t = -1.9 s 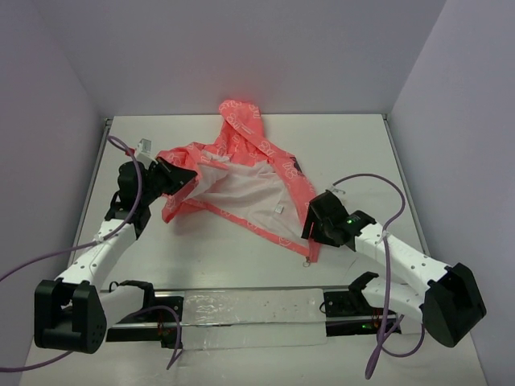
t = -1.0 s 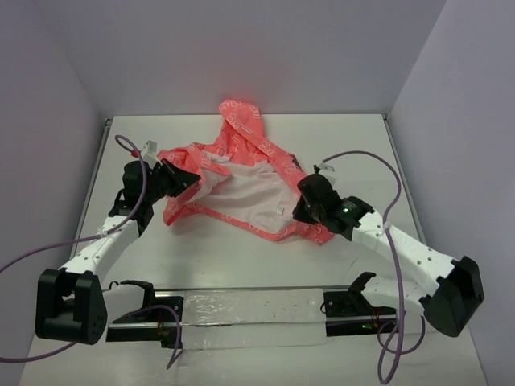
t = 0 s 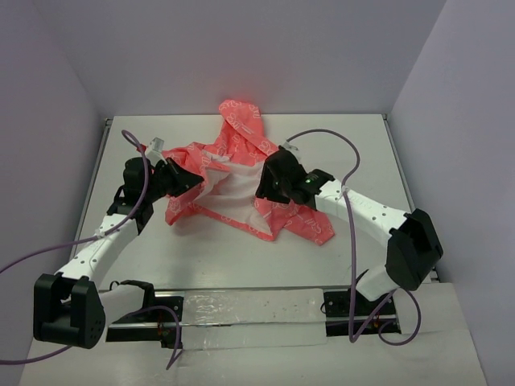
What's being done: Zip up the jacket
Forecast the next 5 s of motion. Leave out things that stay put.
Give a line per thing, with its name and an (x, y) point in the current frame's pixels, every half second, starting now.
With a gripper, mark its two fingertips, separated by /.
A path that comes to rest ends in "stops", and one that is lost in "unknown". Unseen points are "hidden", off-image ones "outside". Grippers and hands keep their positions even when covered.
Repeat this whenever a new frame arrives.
coral patterned hooded jacket: (242, 178) (242, 178) (242, 178) (242, 178) (242, 178) (242, 178) (241, 179) (240, 182) (239, 188) (241, 199) (241, 200)
robot's left gripper: (202, 177)/(202, 177) (202, 178)/(202, 178) (203, 179)/(203, 179) (204, 179)/(204, 179) (205, 180)/(205, 180) (205, 181)/(205, 181) (201, 182)/(201, 182) (213, 193)/(213, 193) (230, 197)/(230, 197) (235, 205)/(235, 205) (235, 209)/(235, 209)
robot's right gripper: (257, 194)/(270, 196) (251, 199)/(267, 204) (254, 203)/(268, 208) (255, 205)/(268, 209) (252, 199)/(263, 203) (257, 201)/(257, 201) (259, 213)/(259, 213) (268, 223)/(268, 223) (262, 234)/(262, 234) (256, 233)/(256, 233) (255, 234)/(255, 234)

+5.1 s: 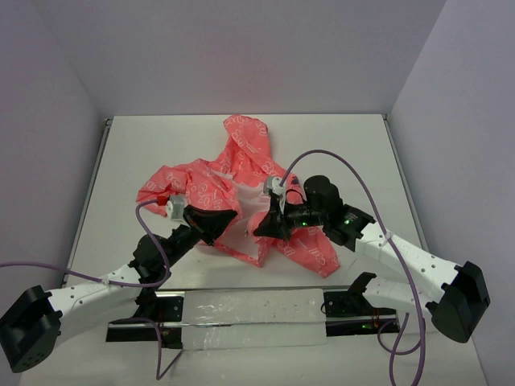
robot's left gripper: (235, 210)/(235, 210) (235, 218)/(235, 218) stops

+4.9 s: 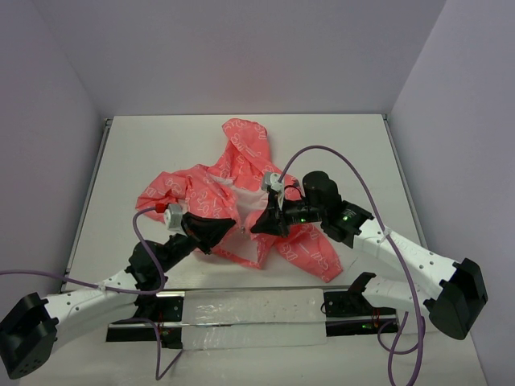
robot's left gripper: (234, 219)/(234, 219) (234, 220)/(234, 220) (234, 219)/(234, 219) (234, 222)/(234, 222) (235, 222)/(235, 222) (235, 224)/(235, 224) (236, 226)/(236, 226) (236, 227)/(236, 227) (247, 229)/(247, 229) (246, 231)/(246, 231) (241, 237)/(241, 237)
robot's right gripper: (251, 229)/(251, 229) (250, 228)/(250, 228) (249, 227)/(249, 227) (249, 227)/(249, 227) (248, 225)/(248, 225) (247, 221)/(247, 221) (247, 220)/(247, 220) (247, 220)/(247, 220) (252, 225)/(256, 212) (271, 218)/(279, 206) (247, 251)/(252, 235)

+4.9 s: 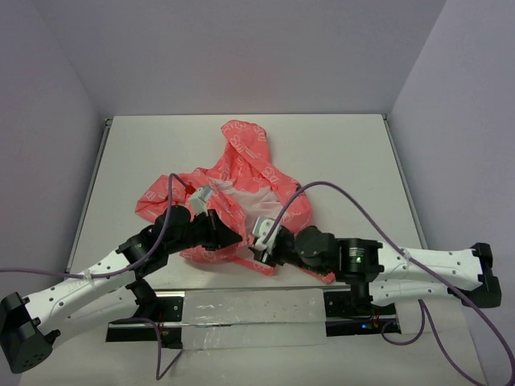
robot's right gripper: (249, 246)/(255, 230) (245, 255)/(251, 239) (249, 259)/(255, 244) (245, 254)/(253, 241) (243, 253)/(248, 244) (245, 247)/(246, 245) (247, 243)/(247, 243) (247, 242)/(247, 242) (246, 237)/(246, 237) (244, 235)/(244, 235) (243, 244)/(243, 244)

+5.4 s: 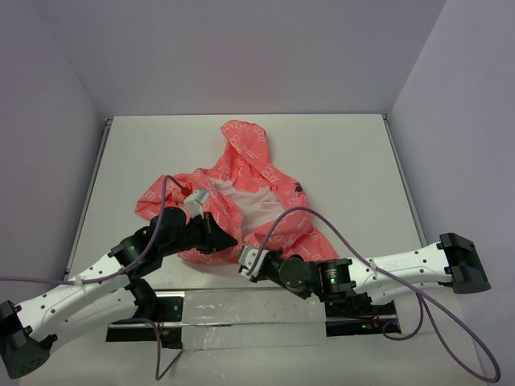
robot's left gripper: (236, 241)/(236, 241) (236, 241)/(236, 241) (236, 241)/(236, 241) (236, 241)/(236, 241) (235, 242)/(235, 242) (235, 242)/(235, 242) (227, 243)/(240, 244) (224, 248)/(231, 242) (232, 241)/(234, 233) (235, 240)/(237, 232) (226, 243)/(228, 231)
robot's right gripper: (244, 247)/(244, 247) (245, 245)/(245, 245) (246, 245)/(246, 245) (244, 245)/(245, 243) (244, 243)/(244, 243) (240, 236)/(240, 236) stops

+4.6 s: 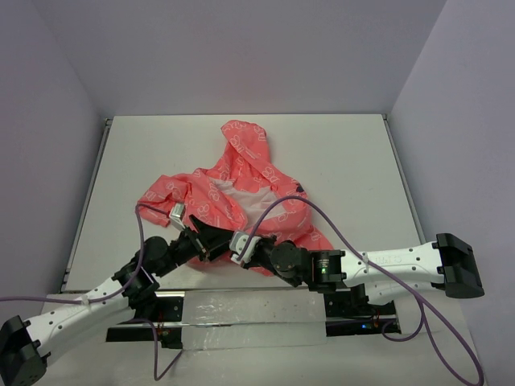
robot's left gripper: (233, 242)/(236, 232) (225, 245)/(226, 231) (231, 249)/(229, 235) (238, 247)/(235, 233) (239, 241)/(238, 234) (239, 237)/(238, 234) (240, 236)/(240, 236) (235, 238)/(235, 238) (228, 250)/(228, 250) (224, 263)/(224, 263) (211, 264)/(211, 264)
robot's right gripper: (238, 234)/(238, 234) (239, 233)/(239, 233) (239, 233)/(239, 233) (239, 233)/(239, 233) (238, 232)/(238, 232) (238, 233)/(238, 233) (239, 234)/(239, 234) (236, 232)/(236, 232) (233, 240)/(233, 240) (238, 237)/(238, 237) (246, 180)/(246, 180)

